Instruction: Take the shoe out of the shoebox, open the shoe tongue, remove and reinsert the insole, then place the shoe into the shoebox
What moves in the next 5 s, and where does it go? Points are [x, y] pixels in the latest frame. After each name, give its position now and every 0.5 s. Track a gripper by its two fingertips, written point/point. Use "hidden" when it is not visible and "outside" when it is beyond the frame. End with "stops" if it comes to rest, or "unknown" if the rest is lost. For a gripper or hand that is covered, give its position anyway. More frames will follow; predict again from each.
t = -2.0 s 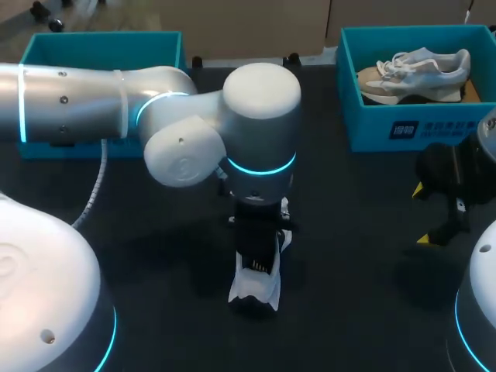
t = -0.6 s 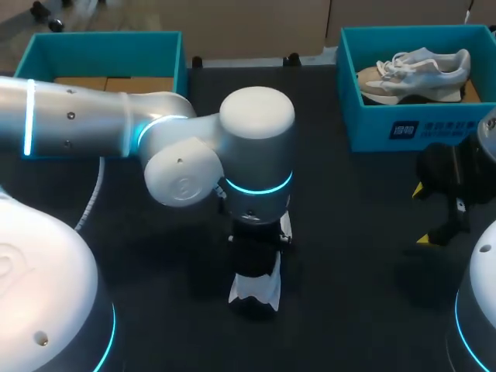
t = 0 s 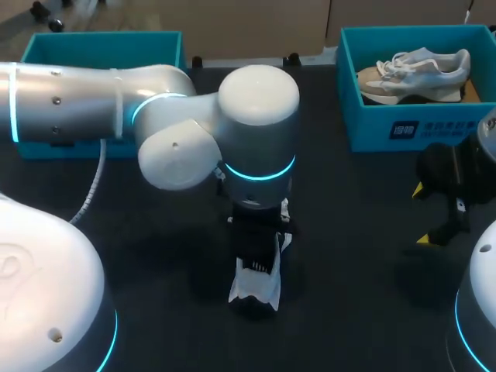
robot's left gripper: [259, 254]/[258, 254] [262, 249]/[248, 246] [277, 247]/[235, 244] [279, 227]/[237, 225] [282, 203]/[239, 201] [273, 179]/[246, 178] [268, 202]/[252, 200] [263, 216]/[252, 215] [256, 231]/[244, 230] [263, 216]/[238, 219] [270, 203]/[227, 217]

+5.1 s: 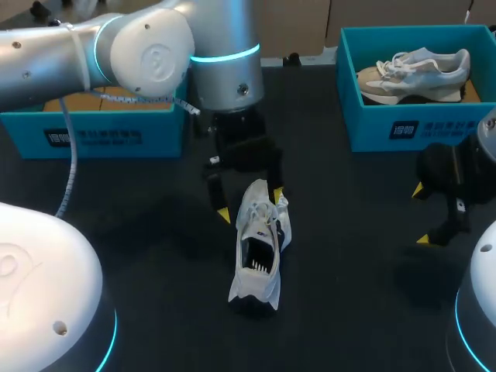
white sneaker with black logo: [260, 248] [260, 248] [260, 248] [260, 248] [260, 248] [262, 245] [261, 230] [249, 192] [235, 134] [217, 94] [198, 58]
robot's left gripper: [271, 204]/[229, 219] [267, 210]/[238, 237] [257, 237]/[238, 268] [258, 263]/[245, 299] [260, 277]/[248, 315] [256, 291]/[252, 312] [255, 292]/[254, 299] [236, 251]/[235, 258] [215, 186]/[212, 191] [178, 115]/[175, 119] [174, 94]/[171, 98]

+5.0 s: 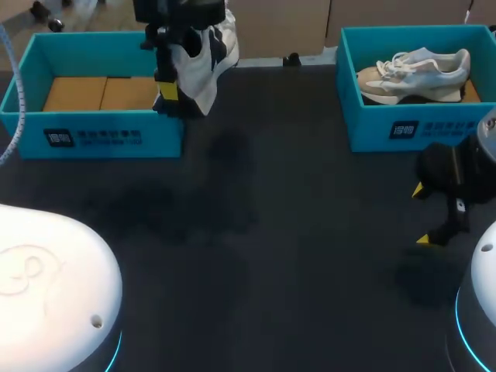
white sneaker with black logo: [198, 58] [119, 17] [73, 8] [57, 6] [60, 7] [62, 10] [75, 12] [82, 21] [87, 32] [92, 43] [90, 49]
robot's left gripper: [174, 94]/[171, 98] [97, 47]/[94, 50] [50, 20]/[47, 24] [41, 11]/[37, 13] [40, 13]/[37, 16] [25, 24]/[19, 26] [21, 25]/[14, 27] [16, 26]/[9, 26] [15, 31]/[8, 31] [30, 43]/[23, 43] [36, 60]/[29, 59]

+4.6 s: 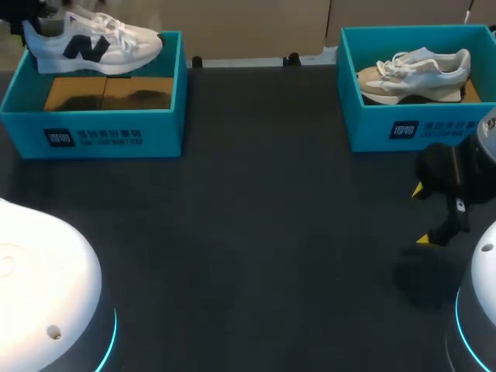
white sneaker with black logo: [93, 45] [89, 50] [91, 58] [97, 71] [98, 83] [101, 92] [102, 97] [103, 102] [104, 106] stops
robot's left gripper: [32, 45]/[26, 44] [31, 59]/[24, 58] [34, 62]/[27, 62] [37, 76]/[30, 75] [39, 88]/[32, 88] [41, 96]/[35, 96] [44, 102]/[37, 101] [43, 110]/[36, 110] [47, 117]/[40, 116] [57, 114]/[35, 112] [59, 90]/[23, 90]

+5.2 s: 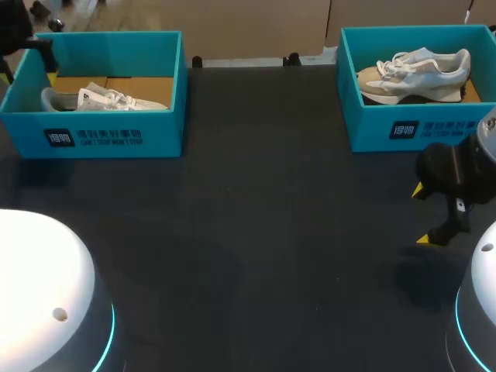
robot's left gripper: [52, 84]/[15, 84] [36, 86]/outside [29, 85]/outside stops
robot's right gripper: [422, 242]/[418, 201] [422, 242]/[418, 201] [432, 195]/[436, 158] [435, 143]/[449, 115] [437, 121]/[460, 97] [455, 64]/[490, 54] [450, 50]/[489, 41] [448, 39]/[486, 30] [454, 38]/[491, 26] [451, 47]/[487, 37] [445, 61]/[480, 53]

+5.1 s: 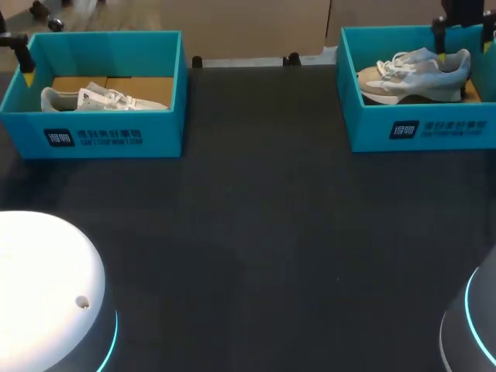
white and beige sneaker: [415, 77] [415, 77] [415, 77] [416, 77] [416, 77] [413, 77] [412, 66] [421, 39] [425, 23] [407, 15] [383, 18]
robot's right gripper: [445, 62]/[479, 54] [451, 65]/[482, 58] [450, 73]/[478, 68] [450, 80]/[474, 77] [450, 84]/[471, 83] [458, 83]/[464, 83] [460, 69]/[467, 69] [472, 38]/[479, 37] [484, 17]/[492, 16] outside [439, 16]/[447, 14]

